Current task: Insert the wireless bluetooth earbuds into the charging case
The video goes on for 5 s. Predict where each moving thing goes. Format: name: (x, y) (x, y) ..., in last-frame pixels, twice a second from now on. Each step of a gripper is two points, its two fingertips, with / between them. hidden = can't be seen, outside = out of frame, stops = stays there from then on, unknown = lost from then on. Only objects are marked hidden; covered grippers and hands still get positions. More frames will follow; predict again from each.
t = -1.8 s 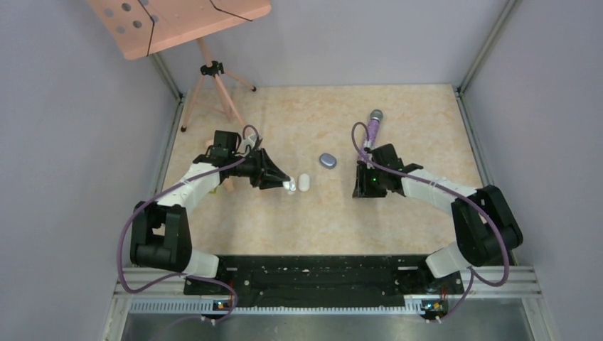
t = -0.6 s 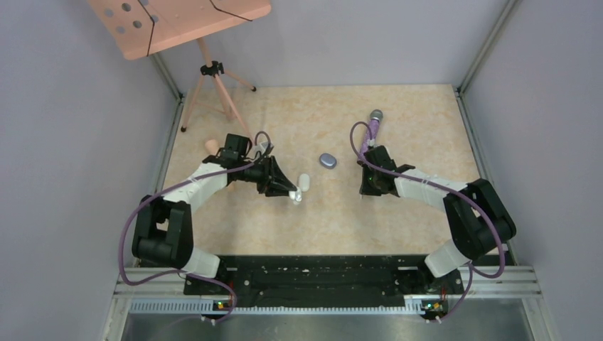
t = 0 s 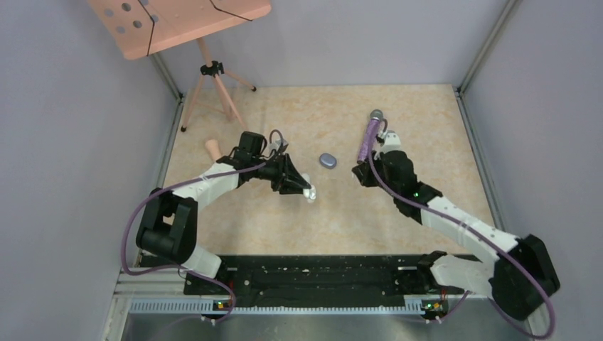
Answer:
white charging case: (310, 193) (316, 189) (320, 187) stops
white earbud: hidden (345, 162) (338, 165) (330, 169) (329, 170) (328, 171) (328, 172) (328, 174) (328, 175) hidden hidden
robot's left gripper: (307, 191)/(310, 187) (315, 185)/(316, 181) (318, 185)/(320, 182) (321, 183)/(322, 179) (320, 182)/(321, 178) (321, 182)/(321, 178) (321, 181)/(321, 176) (321, 180)/(321, 175) (321, 181)/(322, 177) (321, 185)/(322, 181) (320, 187)/(321, 183)
robot's right gripper: (355, 169)/(356, 169) (345, 164)/(345, 164) (336, 166)/(337, 165) (332, 168)/(332, 168) (330, 169)/(331, 168) (330, 170)/(330, 169) (330, 170)/(330, 170) (329, 172)/(330, 171) (327, 178)/(333, 172) (326, 175)/(336, 166) (344, 167)/(344, 167)

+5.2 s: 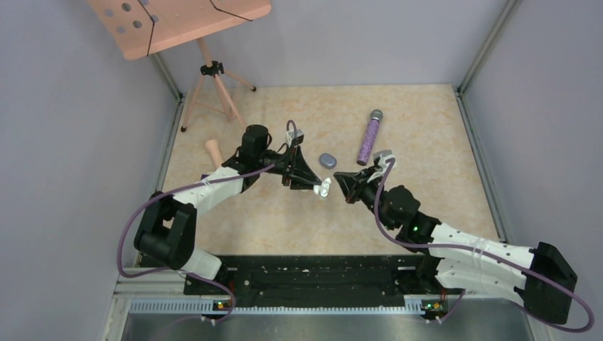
robot's right gripper: (336, 172)/(336, 172) (333, 176)/(333, 176) (335, 176)/(335, 176) (332, 179)/(333, 179) (334, 179)/(334, 178) (330, 180)/(330, 180) (322, 181)/(322, 181) (333, 174)/(334, 173) (323, 185)/(330, 181) stops

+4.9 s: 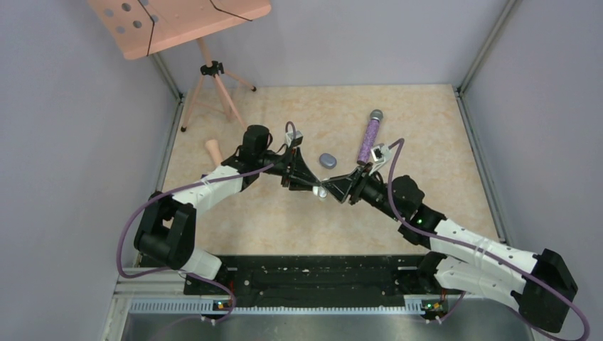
white charging case: (320, 190) (320, 191) (320, 191) (321, 190) (321, 190) (322, 189) (326, 182) (341, 199) (350, 207) stops
robot's left gripper: (319, 188)/(320, 184) (319, 188)/(320, 184) (319, 187)/(321, 183) (319, 187)/(321, 183) (319, 187)/(321, 183) (319, 187)/(320, 184) (323, 178)/(324, 175) (342, 196)/(344, 194) (347, 204)/(350, 202) (340, 204)/(353, 198) (305, 168)/(327, 172)
robot's right gripper: (322, 182)/(329, 179) (319, 183)/(325, 180) (319, 187)/(326, 184) (327, 185)/(333, 183) (327, 183)/(333, 182) (342, 169)/(351, 169) (349, 188)/(349, 191) (391, 175)/(397, 181) (384, 185)/(398, 192) (382, 187)/(397, 193) (386, 169)/(413, 180)

